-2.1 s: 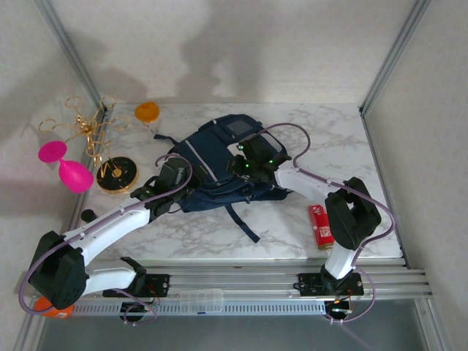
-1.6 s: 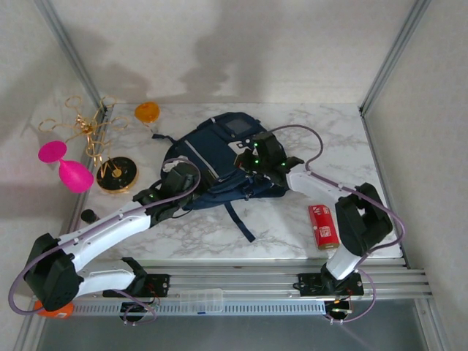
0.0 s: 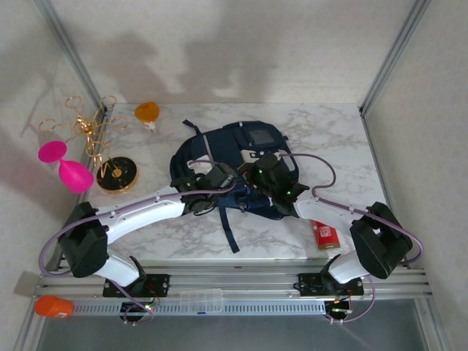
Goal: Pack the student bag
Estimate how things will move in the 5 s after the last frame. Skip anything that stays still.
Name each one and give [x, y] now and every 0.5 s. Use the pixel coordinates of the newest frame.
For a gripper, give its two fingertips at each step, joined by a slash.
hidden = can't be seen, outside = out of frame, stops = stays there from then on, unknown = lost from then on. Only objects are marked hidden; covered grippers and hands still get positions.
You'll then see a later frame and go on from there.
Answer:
left gripper: [235, 181]/[234, 185] [229, 179]/[227, 185] [246, 185]/[244, 191] [241, 184]/[239, 188] [217, 180]/[215, 186] [213, 177]/[210, 188] [210, 175]/[205, 189] [209, 175]/[204, 189] [220, 177]/[216, 191] [238, 181]/[235, 194] [244, 181]/[240, 193]
right gripper: [238, 169]/[241, 174] [241, 167]/[243, 172] [241, 167]/[243, 172] [240, 165]/[242, 170] [239, 164]/[241, 169] [239, 163]/[241, 168] [239, 162]/[241, 167] [240, 160]/[242, 165] [243, 153]/[245, 158] [247, 148]/[249, 154] [252, 156]/[253, 161]

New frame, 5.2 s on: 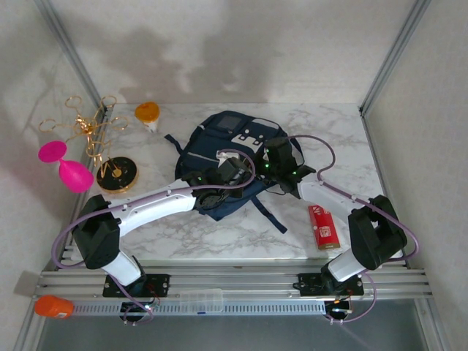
navy blue backpack: [235, 162] [239, 162] [243, 162] [247, 165] [248, 166] [248, 166] [246, 167] [244, 167] [242, 162] stops
left gripper: [246, 181]/[242, 193] [244, 182]/[240, 194] [242, 182]/[238, 195] [238, 185]/[234, 199] [233, 187]/[229, 201] [230, 188]/[226, 202] [226, 188]/[222, 202] [220, 181]/[217, 195] [225, 176]/[224, 190] [255, 191]/[257, 204] [287, 207]/[288, 221]
right gripper: [254, 159]/[254, 165] [255, 163]/[256, 168] [256, 167]/[257, 172] [264, 167]/[264, 173] [268, 164]/[267, 169] [261, 162]/[260, 167] [256, 161]/[255, 167] [260, 157]/[259, 162] [263, 156]/[261, 163] [292, 171]/[288, 181] [319, 190]/[312, 199]

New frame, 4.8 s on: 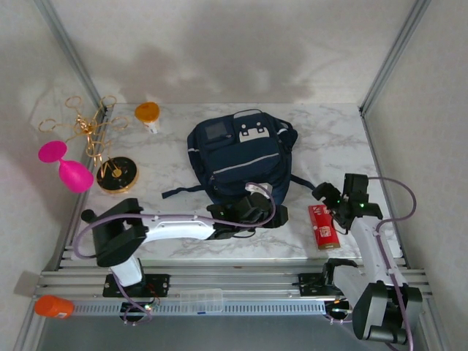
red rectangular box: [323, 226] [319, 225] [313, 222] [308, 219] [303, 217] [303, 215] [304, 211] [305, 209] [304, 208] [305, 198] [297, 185]
left gripper: [286, 208]/[287, 222] [289, 207]/[289, 221] [295, 209]/[295, 223] [297, 210]/[296, 223] [296, 209]/[295, 222] [296, 208]/[295, 222] [295, 208]/[294, 222] [295, 208]/[294, 222] [294, 208]/[294, 221] [290, 195]/[290, 209] [270, 172]/[269, 184]
right gripper: [320, 185]/[313, 195] [317, 198]/[310, 206] [316, 196]/[309, 204] [307, 198]/[300, 206] [305, 198]/[298, 207] [306, 199]/[300, 208] [300, 197]/[298, 207] [299, 200]/[297, 209] [303, 206]/[300, 213] [306, 202]/[303, 208] [303, 189]/[299, 194]

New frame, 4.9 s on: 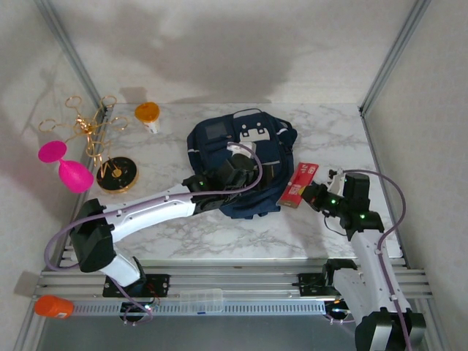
navy blue backpack: [242, 162] [242, 162] [242, 162] [242, 162] [245, 166] [249, 170] [249, 171] [249, 171] [247, 171] [246, 170] [252, 168]
red rectangular box: [298, 185] [293, 185] [292, 184] [290, 184] [283, 184] [277, 178] [272, 172] [268, 170] hidden hidden hidden
left gripper: [272, 167]/[273, 180] [260, 195]/[256, 201] [252, 183]/[249, 188] [250, 170]/[247, 175] [257, 171]/[255, 176] [265, 175]/[263, 180] [266, 174]/[263, 179] [265, 173]/[263, 178] [265, 173]/[262, 178] [264, 171]/[261, 176] [284, 172]/[281, 180]
right gripper: [303, 189]/[300, 194] [299, 189]/[296, 195] [299, 187]/[296, 192] [298, 187]/[295, 192] [290, 187]/[287, 192] [282, 181]/[279, 186] [276, 176]/[274, 181] [279, 165]/[275, 176] [269, 174]/[268, 181] [277, 167]/[276, 178] [294, 169]/[290, 179]

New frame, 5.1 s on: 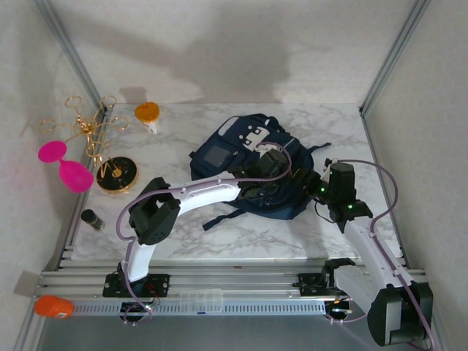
left gripper: [287, 173]/[284, 181] [243, 173]/[245, 183] [251, 178]/[246, 187] [251, 180]/[247, 187] [251, 182]/[248, 188] [248, 180]/[245, 186] [242, 177]/[239, 182] [237, 173]/[234, 178] [242, 174]/[238, 181] [246, 175]/[243, 185] [250, 183]/[248, 190]
right gripper: [298, 170]/[293, 179] [281, 181]/[277, 191] [258, 197]/[257, 211] [257, 199]/[256, 210] [255, 201]/[255, 209] [257, 201]/[257, 208] [261, 200]/[261, 206] [265, 198]/[265, 205] [259, 199]/[260, 206] [254, 199]/[255, 207] [254, 199]/[254, 206]

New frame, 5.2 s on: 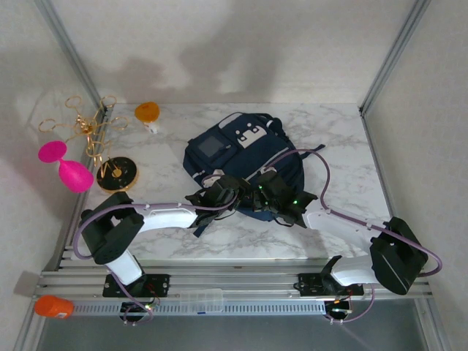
navy blue backpack: [246, 165] [244, 165] [240, 167] [241, 164] [242, 162] [241, 162] [241, 162] [239, 163] [232, 166] [224, 165] [225, 165]
left gripper: [252, 187]/[250, 192] [241, 184]/[239, 189] [222, 178]/[220, 183] [214, 166]/[212, 172] [228, 170]/[226, 177] [242, 180]/[240, 186] [239, 180]/[236, 185] [233, 178]/[231, 183] [221, 175]/[219, 180] [211, 174]/[209, 179] [211, 172]/[209, 178]
right gripper: [254, 199]/[254, 206] [260, 194]/[261, 202] [259, 195]/[260, 202] [252, 198]/[253, 205] [248, 199]/[248, 205] [245, 198]/[246, 205] [242, 195]/[244, 202] [246, 190]/[247, 197] [256, 180]/[256, 187] [258, 172]/[258, 180] [230, 187]/[230, 199]

